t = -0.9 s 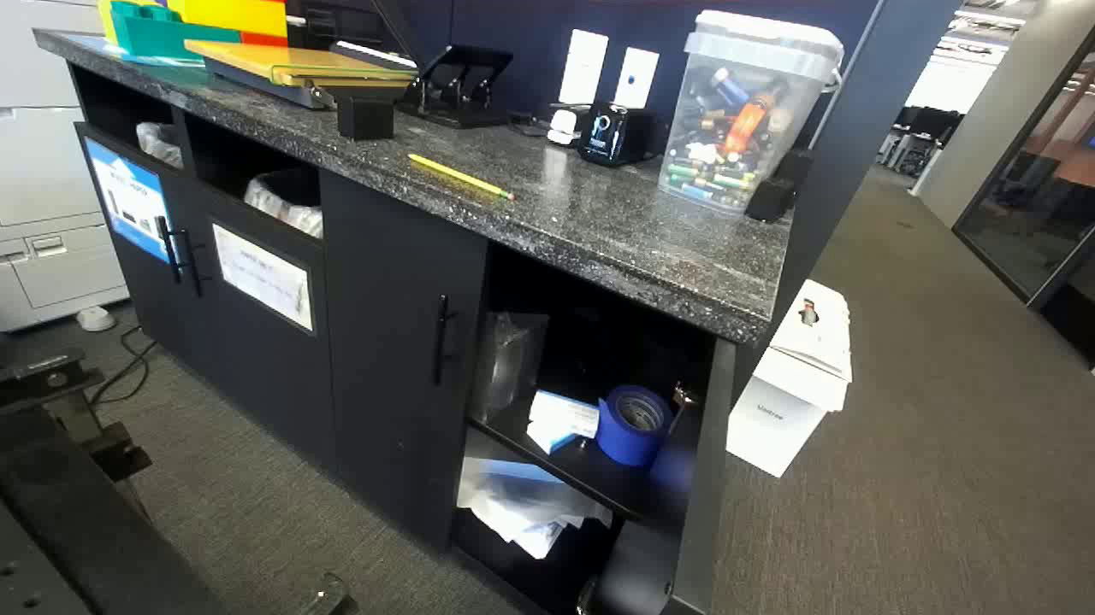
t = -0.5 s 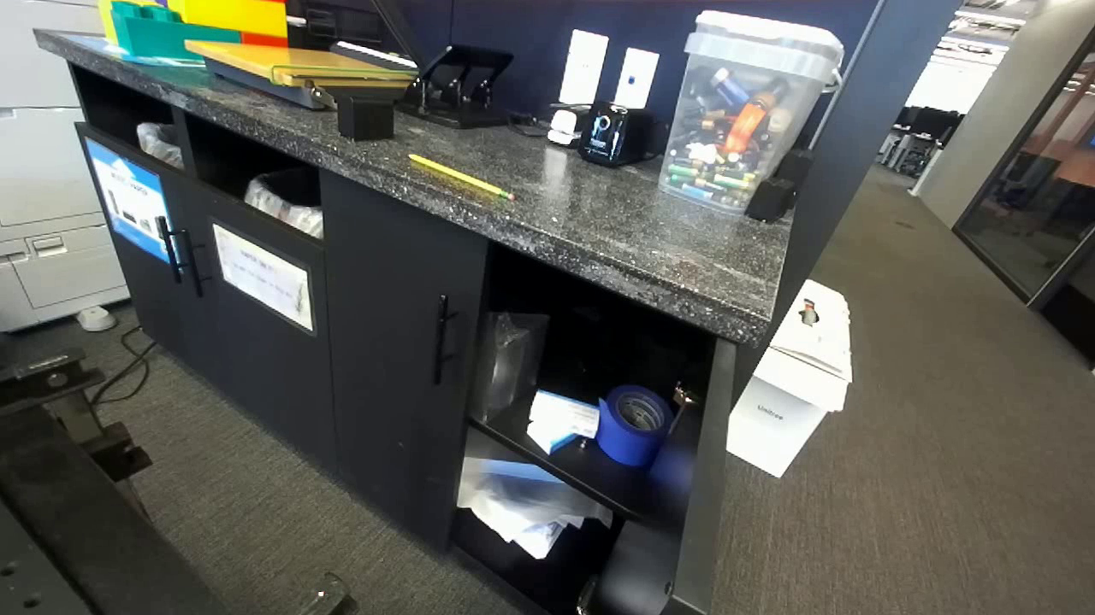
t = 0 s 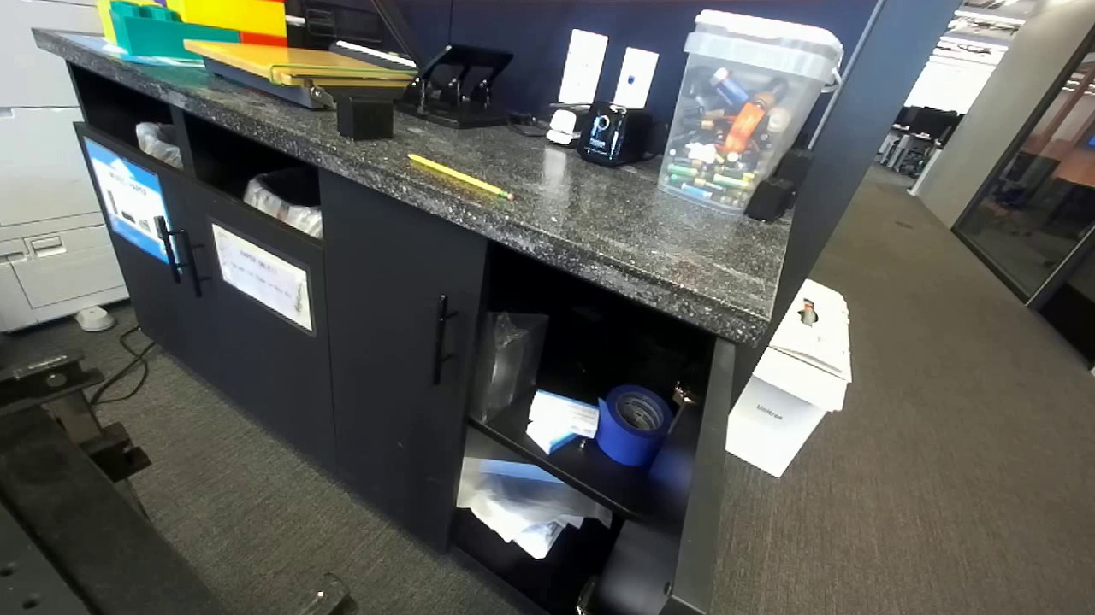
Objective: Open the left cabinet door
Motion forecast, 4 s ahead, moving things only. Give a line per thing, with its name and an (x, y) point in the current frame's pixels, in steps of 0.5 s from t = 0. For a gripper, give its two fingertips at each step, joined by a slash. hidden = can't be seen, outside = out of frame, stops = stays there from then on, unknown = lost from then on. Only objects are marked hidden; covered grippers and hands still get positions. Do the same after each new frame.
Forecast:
gripper: outside (254, 149)/(241, 105) (340, 293)/(318, 244) (382, 351)/(358, 308) (416, 363)/(393, 325) (455, 362)/(432, 328) (450, 345)/(440, 331) (446, 348)/(442, 342) (443, 348)/(440, 343)

